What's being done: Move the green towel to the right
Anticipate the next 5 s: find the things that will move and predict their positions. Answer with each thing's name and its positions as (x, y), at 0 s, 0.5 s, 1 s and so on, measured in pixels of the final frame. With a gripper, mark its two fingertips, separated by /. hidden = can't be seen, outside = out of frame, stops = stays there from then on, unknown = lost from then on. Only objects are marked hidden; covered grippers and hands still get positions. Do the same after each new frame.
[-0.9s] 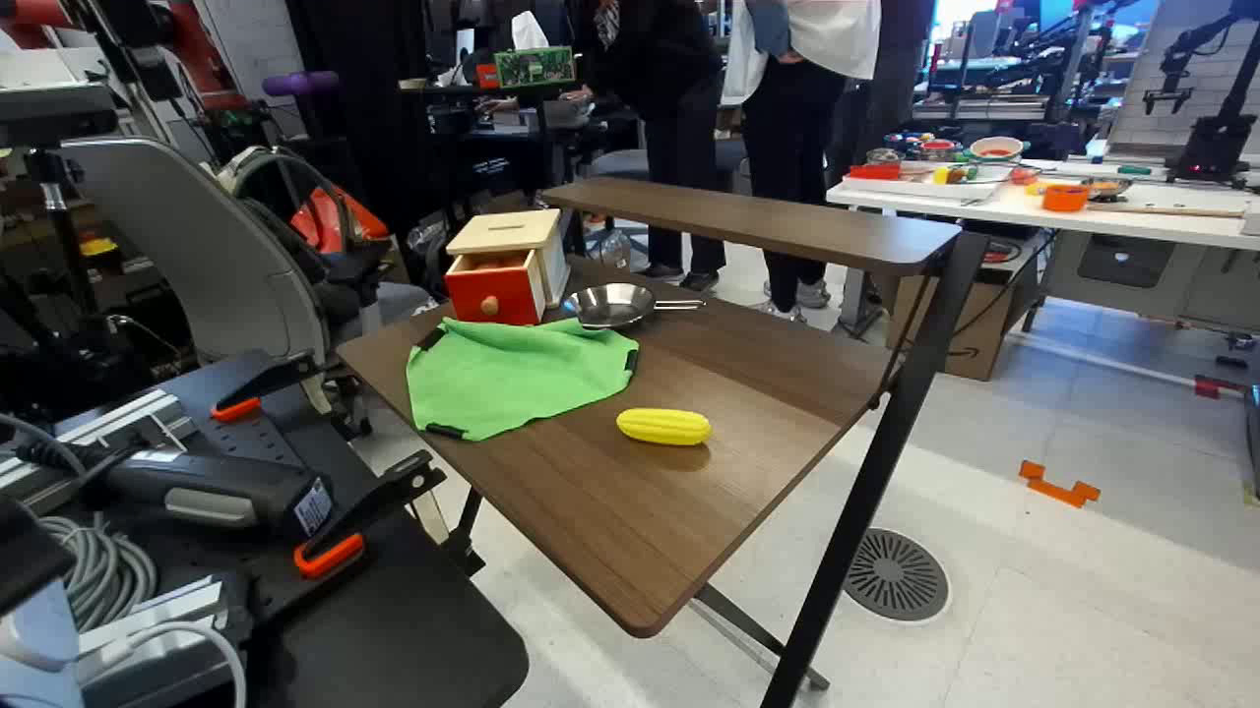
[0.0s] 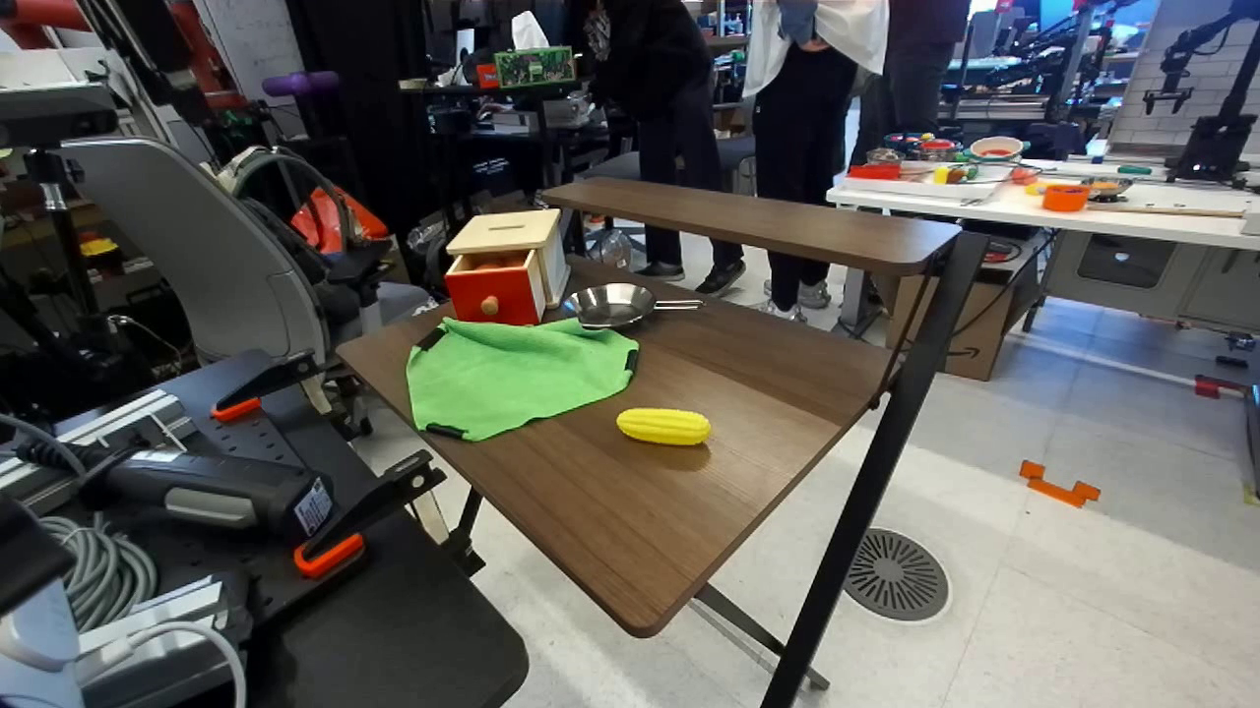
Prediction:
green towel: (520, 374) (520, 374) (520, 374) (520, 374) (520, 374) (524, 376) (542, 384) (579, 396) (621, 405) (653, 407) (676, 405)
yellow toy corn: (664, 427) (664, 427) (664, 427) (664, 427) (664, 427) (664, 427) (664, 427) (686, 431) (721, 436) (752, 446) (770, 450)
gripper: (203, 114)/(173, 100) (323, 229)/(279, 211) (410, 311)/(354, 294) (476, 347)/(417, 338) (506, 362)/(452, 354) (512, 375)/(459, 366) (536, 402)/(485, 388) (579, 416)/(528, 398) (621, 427)/(569, 407) (651, 427)/(601, 406) (674, 423)/(624, 402)

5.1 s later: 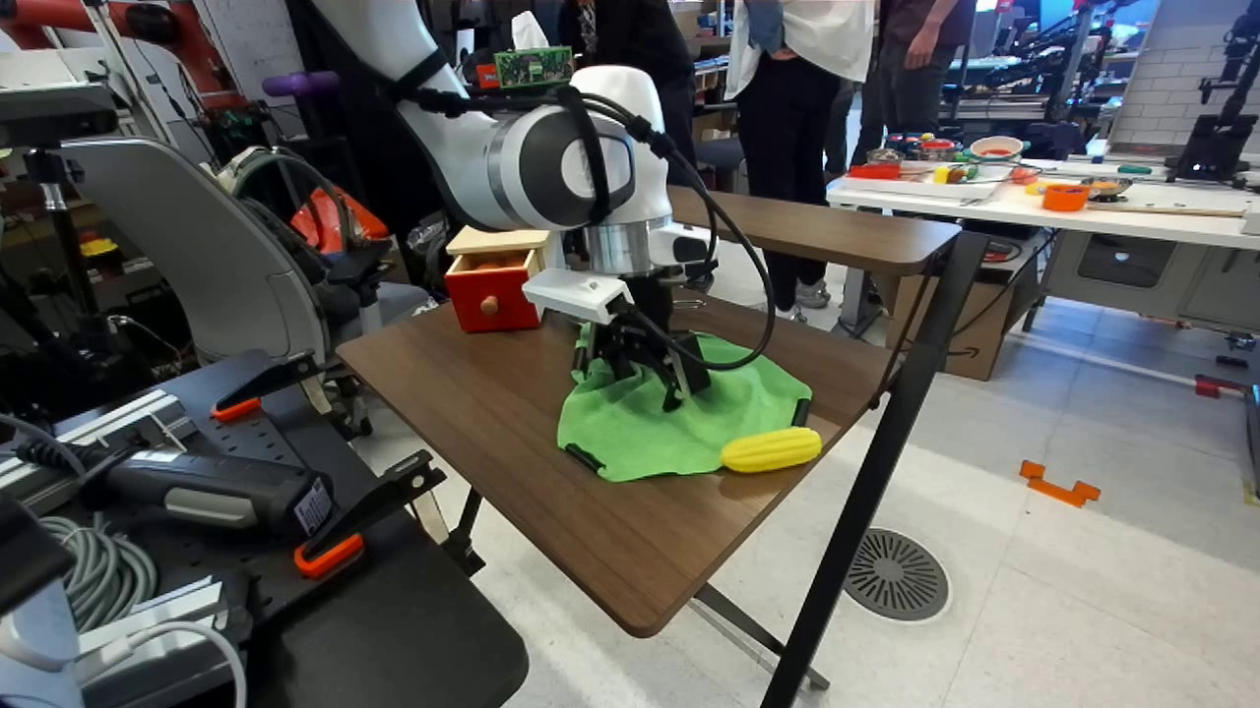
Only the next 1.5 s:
gripper: (675, 422)/(626, 402) (682, 416)/(633, 396) (669, 389)/(621, 372) (623, 336)/(576, 322)

